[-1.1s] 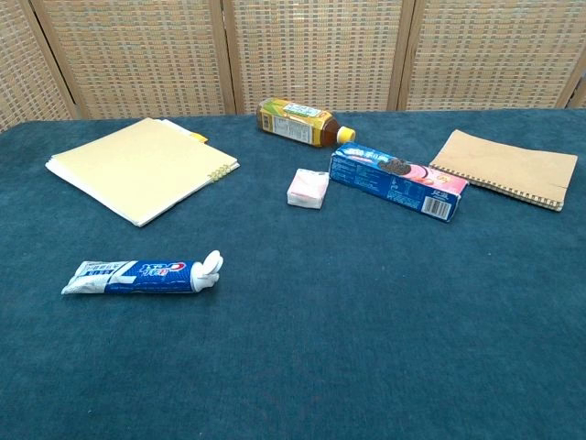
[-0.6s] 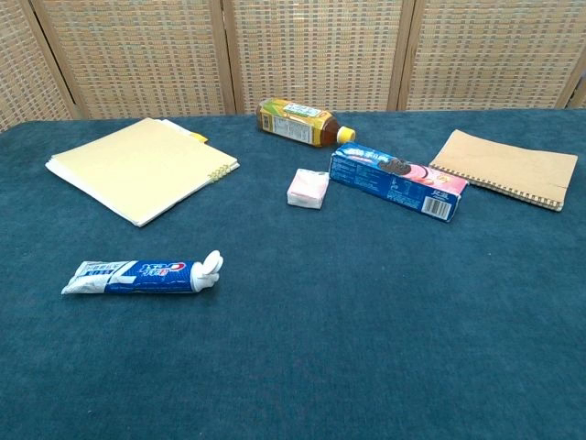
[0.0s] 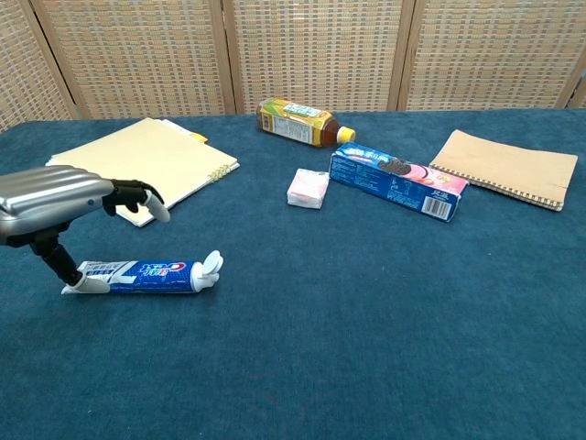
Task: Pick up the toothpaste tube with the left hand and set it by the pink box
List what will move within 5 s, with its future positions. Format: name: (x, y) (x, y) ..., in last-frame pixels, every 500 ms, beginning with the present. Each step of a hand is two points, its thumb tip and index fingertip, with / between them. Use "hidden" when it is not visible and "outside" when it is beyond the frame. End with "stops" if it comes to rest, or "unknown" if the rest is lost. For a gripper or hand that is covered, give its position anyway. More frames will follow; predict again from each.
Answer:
blue and white toothpaste tube: (146, 277) (146, 277) (145, 277) (140, 271) (144, 238) (208, 148) (302, 109) (373, 100) (405, 98) (418, 97) (425, 93)
left robot hand: (108, 288)/(168, 219) (114, 296)/(163, 247) (122, 297)/(161, 258) (126, 284)/(148, 257) (132, 254)/(149, 225) (194, 170)/(207, 133) (286, 133)/(295, 93) (355, 124)/(363, 87) (387, 122)/(393, 87) (402, 119)/(406, 84) (408, 110)/(413, 78)
right robot hand: outside outside outside outside outside outside outside outside outside (430, 10)/(422, 1) (420, 23)/(410, 3)

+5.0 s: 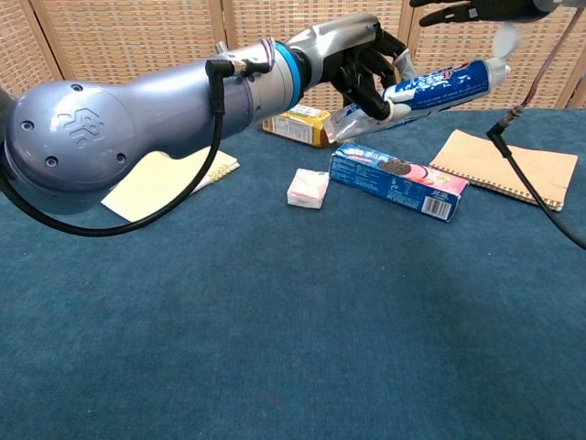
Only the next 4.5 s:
blue and white toothpaste tube: (425, 93) (421, 89) (427, 78) (421, 69) (428, 56) (425, 60) (425, 60) (291, 128) (221, 253) (217, 267)
left robot hand: (408, 110)/(413, 78) (407, 105)/(409, 75) (412, 93)/(413, 65) (405, 85)/(405, 57) (413, 75)/(409, 45) (420, 77)/(413, 46) (423, 75)/(414, 44) (286, 140)/(290, 110) (188, 240)/(232, 175) (51, 170)/(79, 48)
right robot hand: (420, 23)/(410, 3) (437, 19)/(428, 0) (439, 18)/(431, 0) (445, 15)/(437, 0) (440, 13)/(432, 0) (436, 12)/(429, 0) (435, 12)/(428, 0) outside outside outside

